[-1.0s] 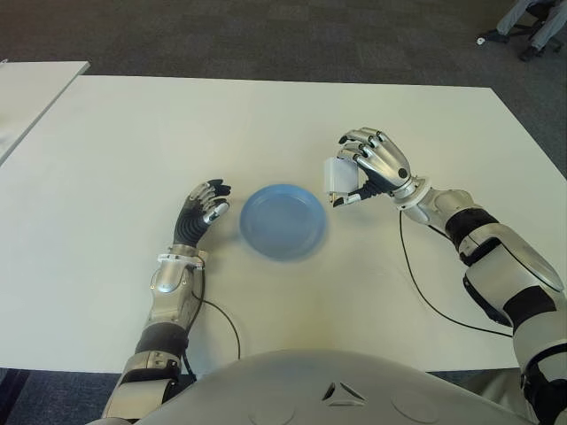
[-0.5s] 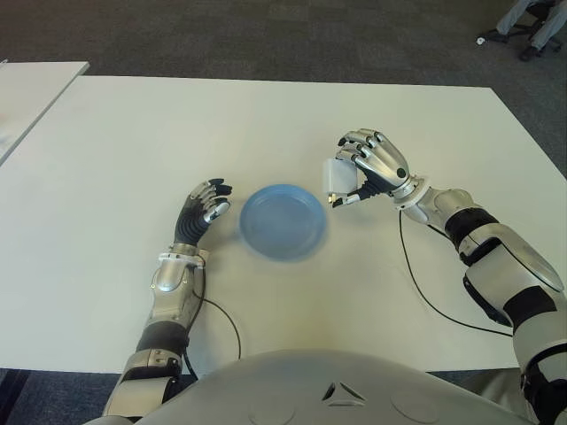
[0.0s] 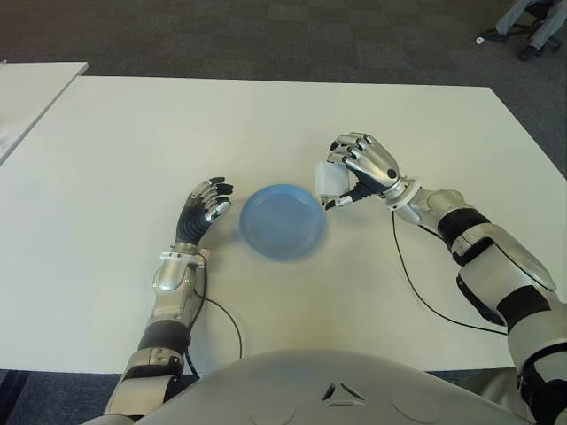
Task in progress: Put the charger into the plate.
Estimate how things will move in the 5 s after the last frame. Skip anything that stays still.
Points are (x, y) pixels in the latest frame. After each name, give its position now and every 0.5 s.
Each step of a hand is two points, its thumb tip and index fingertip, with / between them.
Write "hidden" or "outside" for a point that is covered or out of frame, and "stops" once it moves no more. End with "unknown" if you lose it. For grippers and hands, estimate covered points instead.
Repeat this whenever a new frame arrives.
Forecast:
white charger: (332, 180) (307, 189) (291, 194) (284, 199) (280, 203) (280, 212) (278, 225) stops
right robot hand: (326, 207)/(331, 149) (300, 215)/(306, 159) (286, 220)/(292, 165) (280, 225)/(286, 169) (275, 229)/(281, 172) (273, 228)/(276, 171) (270, 225)/(268, 164) (270, 224)/(267, 160) (272, 214)/(270, 151) (273, 177)/(281, 121) (281, 136)/(311, 95)

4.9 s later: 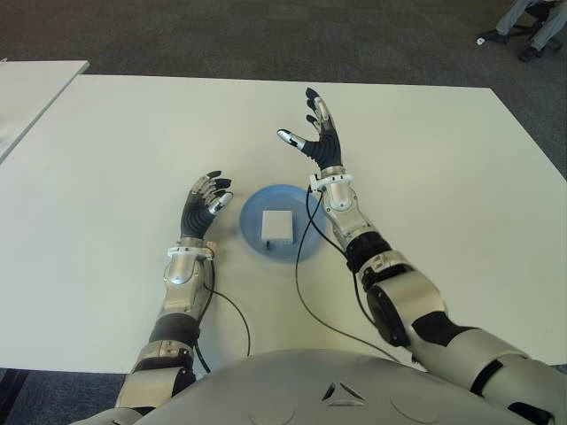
left robot hand: (231, 194)/(221, 173) (223, 192)/(202, 166) (219, 192)/(197, 166) (214, 191)/(192, 167) (212, 192)/(191, 167) (210, 192)/(190, 168) (209, 193)/(189, 168) (209, 193)/(187, 167) (210, 192)/(188, 166) (216, 192)/(193, 166) (217, 190)/(194, 165)
right robot hand: (278, 132)/(308, 89) (292, 151)/(322, 115) (299, 168)/(325, 133) (300, 182)/(321, 150) (311, 186)/(329, 158) (332, 178)/(348, 155) (340, 173)/(356, 154) (338, 173)/(356, 154) (335, 174)/(353, 155) (330, 178)/(349, 157) (330, 180)/(349, 158)

